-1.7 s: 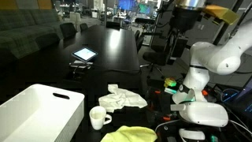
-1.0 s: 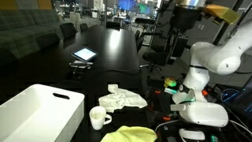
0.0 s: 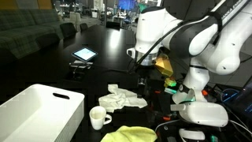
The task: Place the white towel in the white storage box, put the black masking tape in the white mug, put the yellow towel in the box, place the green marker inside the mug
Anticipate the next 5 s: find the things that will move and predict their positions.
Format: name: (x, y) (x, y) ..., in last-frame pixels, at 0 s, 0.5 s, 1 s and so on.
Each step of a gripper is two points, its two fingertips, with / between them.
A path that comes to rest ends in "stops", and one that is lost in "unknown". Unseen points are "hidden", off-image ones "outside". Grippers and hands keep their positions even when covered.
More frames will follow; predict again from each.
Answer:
white towel: (120, 99) (120, 99) (120, 99) (120, 99) (120, 99) (121, 99) (121, 99) (122, 99) (122, 98) (122, 97) (125, 93)
gripper: (140, 85)/(139, 97) (139, 93)/(137, 104) (137, 95)/(133, 105) (135, 95)/(131, 104) (133, 89)/(131, 98) (126, 89)/(126, 98) (126, 95)/(127, 105) (129, 95)/(129, 104) (128, 96)/(128, 103) (126, 98)/(126, 100) (131, 87)/(131, 87)

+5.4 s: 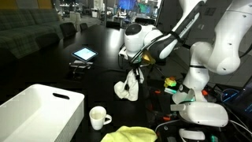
white towel: (130, 86) (132, 68) (134, 52) (133, 40) (117, 36) (99, 38) (84, 45) (69, 49) (54, 51) (47, 64) (36, 87)
black tape roll: hidden (117, 113) (114, 121) stops
gripper: (135, 74)/(135, 74) (140, 51)/(140, 52) (143, 33)/(143, 33) (143, 18)/(143, 18) (128, 7)/(128, 7) (108, 5)/(109, 5) (92, 12)/(92, 13) (74, 19)/(74, 20) (58, 19)/(58, 20) (50, 37)/(50, 38) (34, 59)/(34, 60)

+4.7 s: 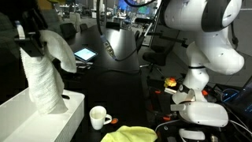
white towel: (46, 73) (27, 99) (31, 108) (44, 123) (46, 123) stops
gripper: (47, 46)/(47, 47) (28, 72)/(28, 73) (28, 83)/(27, 84) (37, 80)/(26, 88) (50, 76)/(33, 96) (80, 80)/(70, 98) (104, 83)/(98, 97) (121, 85)/(118, 97) (127, 90)/(127, 101) (121, 92)/(121, 103) (120, 100)/(124, 113)

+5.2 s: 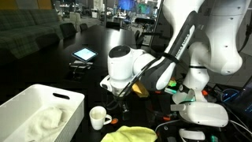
gripper: (119, 104)/(124, 118) (118, 114)/(122, 131) (120, 119)/(120, 137) (122, 111)/(123, 129) (119, 108)/(120, 125) (115, 108)/(115, 124) (115, 107)/(115, 123) (114, 105)/(113, 120) (113, 105)/(112, 120) (114, 105)/(114, 116) (116, 109)/(116, 111)

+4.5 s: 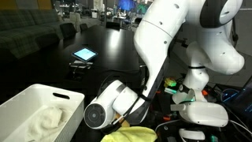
black tape roll: hidden hidden hidden hidden hidden hidden hidden (118, 112) (117, 112) (119, 116) (120, 117)
gripper: (114, 105)/(114, 117) (116, 109)/(116, 112) (117, 108)/(116, 110) (121, 107)/(121, 109) (127, 102)/(127, 104) (125, 103)/(124, 109) (126, 103)/(122, 115) (121, 103)/(117, 115) (119, 104)/(115, 116) (121, 108)/(118, 120) (123, 109)/(120, 122)

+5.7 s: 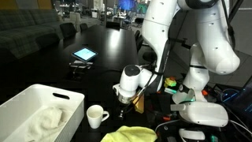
black tape roll: (121, 116) (121, 115) (122, 114) (120, 111) (119, 108) (112, 107) (103, 108) (94, 108) (94, 109) stops
gripper: (121, 113)/(120, 120) (121, 116)/(121, 117) (123, 115)/(122, 117) (123, 111)/(123, 113) (119, 110)/(119, 112) (113, 108)/(113, 111) (102, 106)/(102, 108) (92, 111)/(91, 113) (96, 116)/(95, 118) (96, 114)/(95, 116) (94, 111)/(93, 112)

